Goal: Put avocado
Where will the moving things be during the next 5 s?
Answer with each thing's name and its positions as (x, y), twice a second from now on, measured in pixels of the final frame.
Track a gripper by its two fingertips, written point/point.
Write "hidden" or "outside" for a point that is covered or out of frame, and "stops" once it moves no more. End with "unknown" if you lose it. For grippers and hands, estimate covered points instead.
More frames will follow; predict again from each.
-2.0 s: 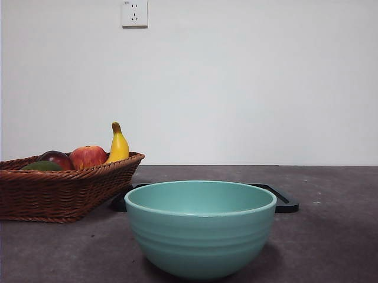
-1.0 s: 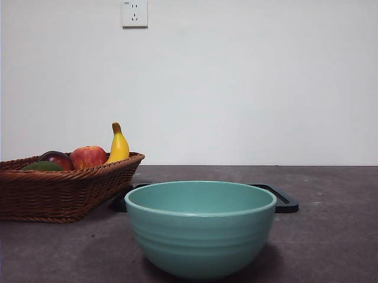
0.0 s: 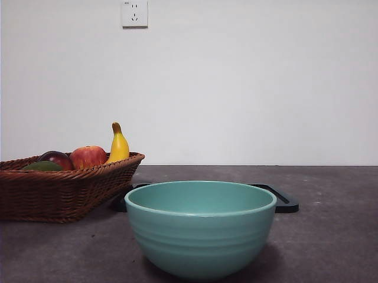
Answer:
green avocado: (43, 175) (43, 175) (43, 175) (42, 175) (60, 91) (145, 94) (189, 186) (198, 219) (202, 222) stops
left gripper: outside outside (21, 167)/(61, 166) (26, 181)/(60, 180) (47, 96)/(83, 95) (135, 103)/(176, 93) (176, 193)/(220, 196) (180, 224)/(227, 228) (191, 146)/(236, 133) (129, 22)/(162, 0) outside

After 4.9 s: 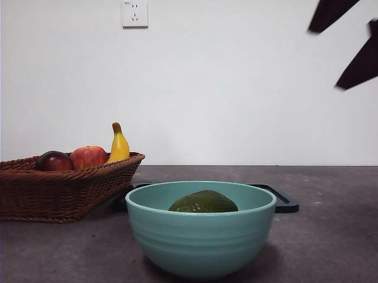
green avocado: (203, 222) (203, 221) (201, 211) (203, 175) (204, 149) (200, 176) stops
teal bowl: (200, 228) (200, 227) (198, 217) (196, 179) (197, 151) (200, 179) stops
right gripper: (312, 32)/(339, 88) (248, 160)/(277, 177) (237, 182)/(252, 191) (228, 168)/(233, 171) (224, 145)/(229, 147) (225, 172)/(232, 175) (222, 172)/(236, 176) outside outside (337, 0)/(358, 13) (337, 0)/(357, 2)

